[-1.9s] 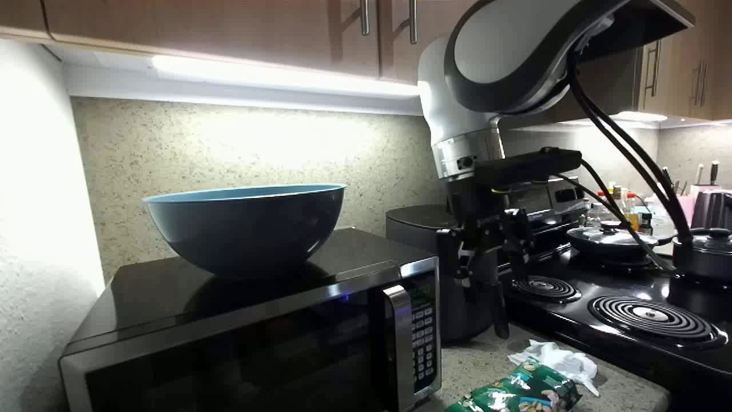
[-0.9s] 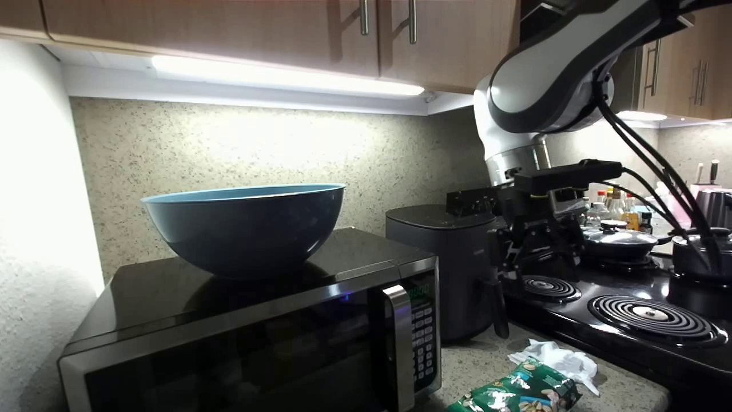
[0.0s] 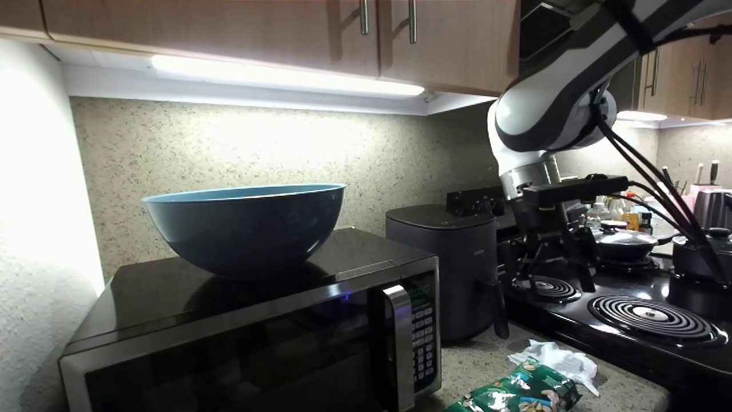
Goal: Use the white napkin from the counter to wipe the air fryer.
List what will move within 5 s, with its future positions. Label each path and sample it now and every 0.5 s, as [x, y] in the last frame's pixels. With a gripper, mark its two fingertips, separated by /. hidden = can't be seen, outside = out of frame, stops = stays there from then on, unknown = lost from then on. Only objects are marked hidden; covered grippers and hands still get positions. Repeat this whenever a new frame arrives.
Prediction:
white napkin: [559, 363] [559, 363] [559, 363] [559, 363] [559, 363] [559, 363] [560, 362] [551, 351] [542, 317] [538, 302] [492, 263]
gripper: [587, 291]/[536, 301] [602, 304]/[551, 309] [600, 308]/[549, 313] [604, 339]/[552, 341] [602, 347]/[552, 350] [575, 353]/[544, 353] [565, 356]/[557, 356] [551, 343]/[551, 343] [546, 304]/[545, 304] [542, 289]/[542, 289] [498, 252]/[498, 252]

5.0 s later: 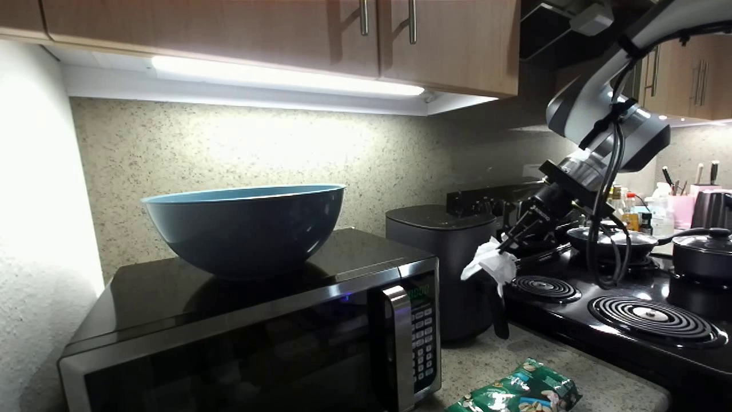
white napkin: [492, 263] [474, 247] [479, 264] [488, 257] [495, 215] [503, 250] [502, 259] [504, 266] [501, 243] [492, 223] [493, 235]
gripper: [498, 252]/[498, 252] [474, 232]/[474, 231] [482, 262]/[482, 262] [490, 244]/[490, 244] [497, 202]/[497, 202] [507, 235]/[507, 235] [500, 245]/[499, 245] [499, 255]/[499, 255] [499, 236]/[499, 236] [494, 207]/[494, 207] [492, 222]/[492, 221]

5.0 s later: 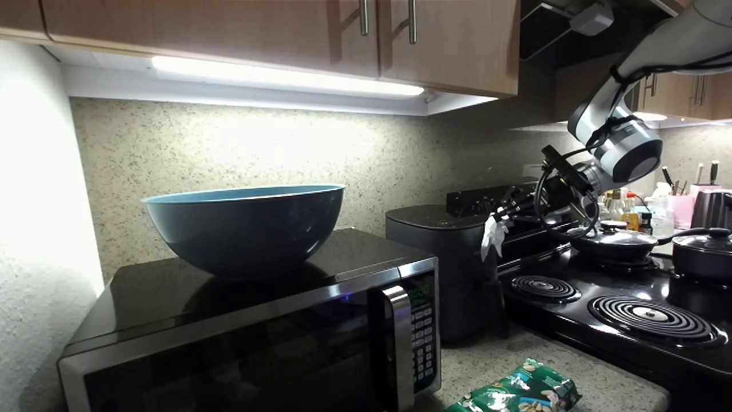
white napkin: [493, 235] [493, 235] [498, 251] [501, 255] [500, 233] [500, 229] [501, 268] [503, 275] [501, 253] [497, 239] [490, 252]
gripper: [492, 222]/[492, 221] [492, 222]/[492, 221] [502, 251]/[502, 251] [499, 248]/[499, 247] [499, 214]/[499, 214] [500, 209]/[500, 209] [502, 264]/[502, 264] [500, 262]/[500, 262] [507, 213]/[507, 213] [497, 227]/[497, 227] [488, 238]/[488, 238]

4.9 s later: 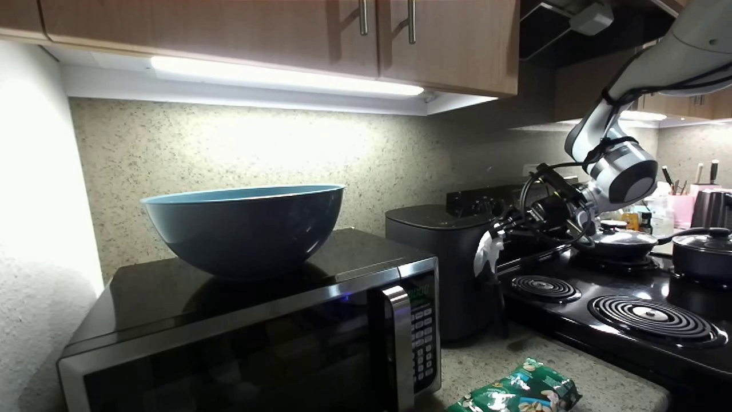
white napkin: [488, 252] [494, 254] [496, 254] [499, 251] [502, 234] [503, 225] [501, 255] [499, 267] [494, 248] [493, 235] [501, 252]
gripper: [488, 237]/[488, 237] [494, 240]/[493, 239] [499, 226]/[499, 225] [493, 239]/[493, 239] [498, 220]/[498, 219] [506, 213]/[506, 213] [501, 250]/[501, 250] [493, 257]/[493, 256] [492, 241]/[492, 240] [488, 204]/[488, 204] [511, 246]/[511, 246]

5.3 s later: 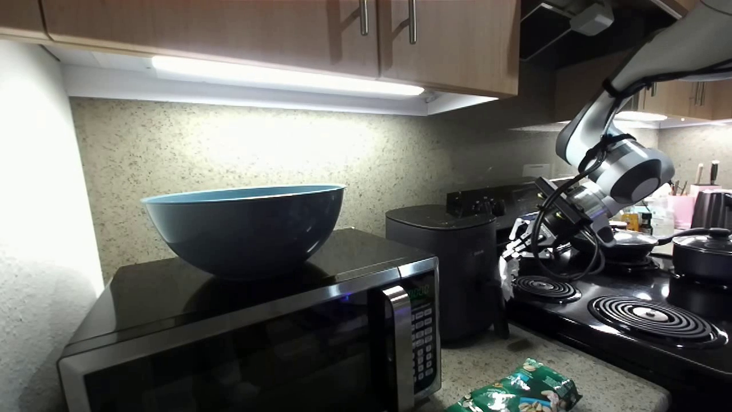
white napkin: [508, 274] [494, 276] [490, 277] [484, 268] [479, 247] [487, 262] [495, 273] [490, 265] [484, 242] [502, 245] [544, 288]
gripper: [502, 260]/[502, 260] [481, 267]/[481, 267] [475, 264]/[475, 264] [475, 255]/[475, 255] [476, 226]/[476, 226] [489, 252]/[489, 252] [496, 280]/[495, 280] [490, 276]/[490, 276] [482, 234]/[481, 233] [504, 228]/[504, 227] [542, 271]/[542, 271]

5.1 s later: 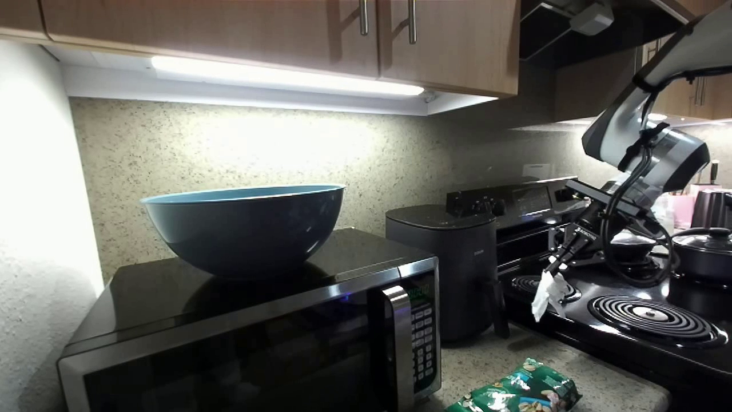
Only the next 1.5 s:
white napkin: [549, 294] [574, 316] [588, 351] [587, 370]
gripper: [549, 276]/[549, 276] [569, 290]/[569, 289] [591, 329]/[584, 326] [603, 332]/[572, 319]

